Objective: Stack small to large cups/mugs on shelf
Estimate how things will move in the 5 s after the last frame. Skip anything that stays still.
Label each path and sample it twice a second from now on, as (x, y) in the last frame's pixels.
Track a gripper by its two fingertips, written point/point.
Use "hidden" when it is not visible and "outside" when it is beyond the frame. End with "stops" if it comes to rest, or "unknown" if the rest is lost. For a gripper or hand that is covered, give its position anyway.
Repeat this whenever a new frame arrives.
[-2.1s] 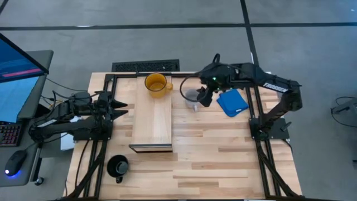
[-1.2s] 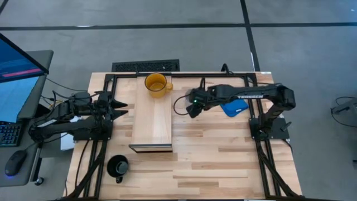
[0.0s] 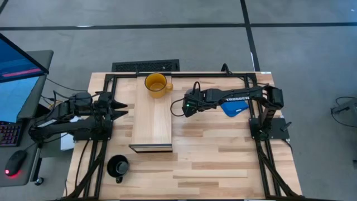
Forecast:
white mug: (192, 99) (192, 99) (192, 99) (193, 98) (194, 94) (184, 94) (170, 104) (164, 107) (160, 104) (157, 103) (157, 105)
robot's right gripper: (192, 108)/(199, 105) (191, 110)/(198, 107) (194, 110)/(196, 109) (200, 112)/(202, 110) (204, 104)/(205, 102) (195, 102)/(196, 100) (183, 108)/(183, 105) (177, 112)/(177, 109) (172, 108)/(172, 105) stops

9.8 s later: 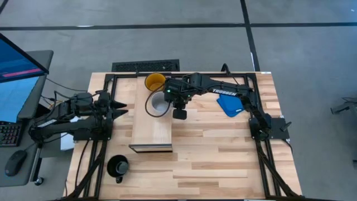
robot's right gripper: (175, 107)/(175, 104) (173, 108)/(174, 103) (169, 106)/(169, 102) (167, 106)/(167, 101) (170, 107)/(170, 102) (175, 107)/(176, 102) (186, 108)/(186, 104) (188, 102)/(189, 99) (195, 94)/(196, 90) (195, 101)/(196, 98) (194, 112)/(195, 109)

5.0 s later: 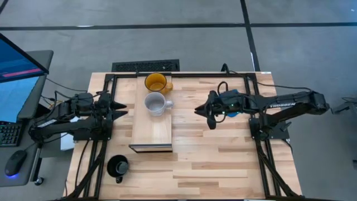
robot's left gripper: (127, 107)/(128, 112) (128, 109)/(128, 114) (124, 117)/(122, 123) (116, 127)/(111, 133) (118, 136)/(113, 141) (119, 143)/(112, 149) (116, 154)/(112, 160) (115, 151)/(112, 158) stops
robot's right gripper: (194, 112)/(195, 109) (187, 111)/(188, 108) (187, 108)/(188, 105) stops

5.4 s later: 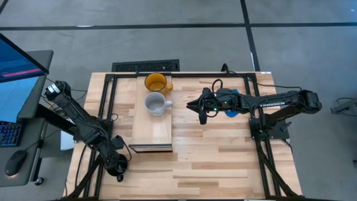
robot's left gripper: (112, 153)/(113, 159) (112, 153)/(113, 160) (116, 150)/(118, 156) (117, 151)/(118, 155) stops

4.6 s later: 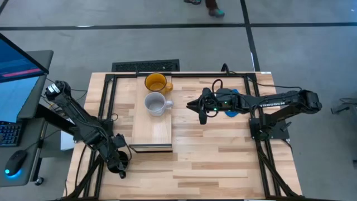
black mug: (118, 164) (118, 165) (117, 166) (120, 159) (128, 145) (136, 131) (146, 129) (154, 129) stops
robot's left gripper: (117, 153)/(117, 153) (117, 153)/(117, 153) (117, 156)/(117, 156) (112, 151)/(112, 151) (116, 145)/(116, 145) (128, 126)/(128, 126) (145, 126)/(145, 126) stops
robot's right gripper: (186, 106)/(187, 103) (186, 106)/(187, 103) (187, 103)/(188, 100) (186, 102)/(187, 100) (186, 100)/(186, 97) (186, 96)/(187, 93) stops

